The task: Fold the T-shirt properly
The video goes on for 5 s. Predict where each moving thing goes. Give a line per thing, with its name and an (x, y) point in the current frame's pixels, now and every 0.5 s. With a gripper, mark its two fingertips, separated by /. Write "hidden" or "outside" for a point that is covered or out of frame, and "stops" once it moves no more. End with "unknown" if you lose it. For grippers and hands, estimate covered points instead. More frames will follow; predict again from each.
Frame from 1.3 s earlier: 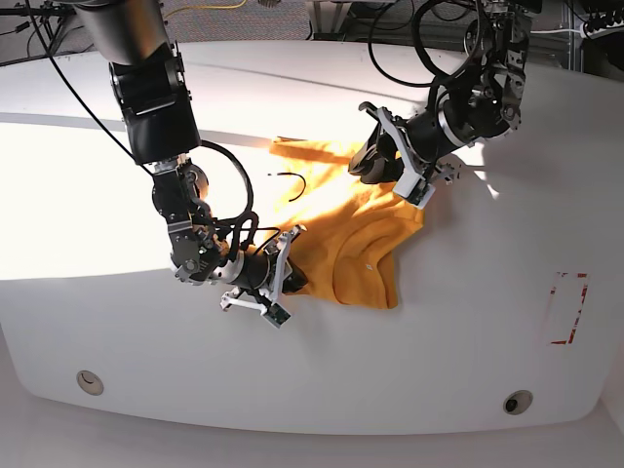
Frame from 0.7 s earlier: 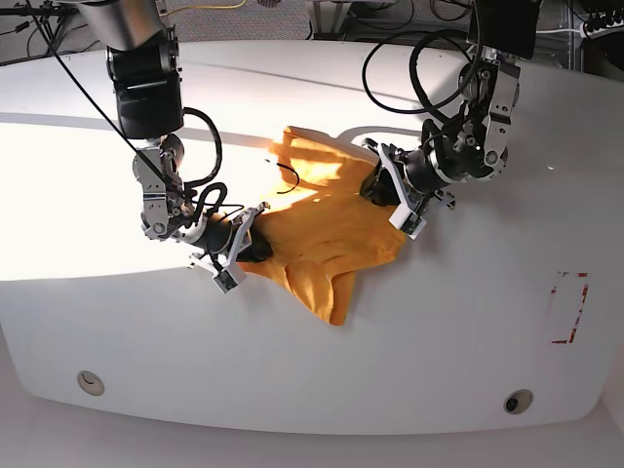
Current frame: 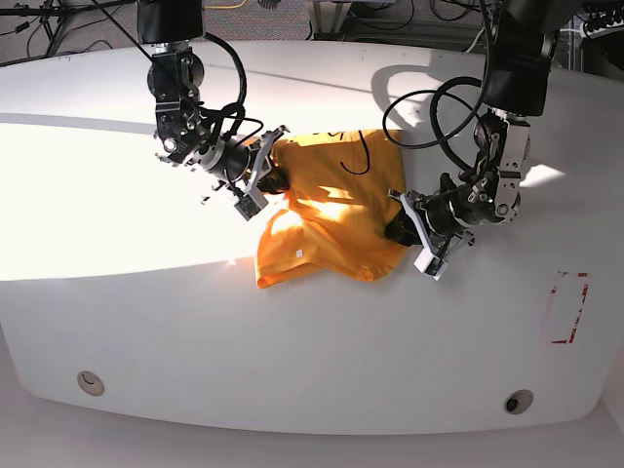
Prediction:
orange T-shirt: (333, 207) (368, 211) (402, 214) (403, 215) (426, 215) (504, 195) (581, 175) (596, 169) stops
robot's left gripper: (404, 247)/(396, 243) (459, 258)/(451, 253) (446, 287)/(436, 280) (380, 268)/(364, 264) (395, 232)/(377, 229) (526, 197)/(510, 192) (589, 191)/(575, 183) (562, 232)/(546, 222) (498, 209)/(477, 205) (451, 77)/(432, 71) outside
robot's right gripper: (284, 192)/(281, 194) (308, 185)/(305, 187) (279, 213)/(276, 216) (265, 216)/(262, 218) (242, 221)/(238, 224) (235, 213)/(232, 215) (241, 185)/(238, 188) (241, 194)/(237, 196) (200, 169)/(197, 170) (201, 81)/(198, 82) outside

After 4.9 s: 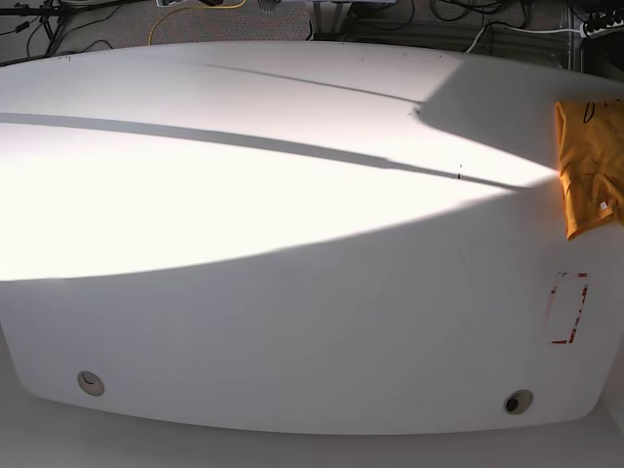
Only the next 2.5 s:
robot's left gripper: outside outside outside outside (444, 3)/(433, 3) (444, 5)/(433, 5)
robot's right gripper: (215, 5)/(212, 6) outside outside outside (245, 0)/(242, 0) outside

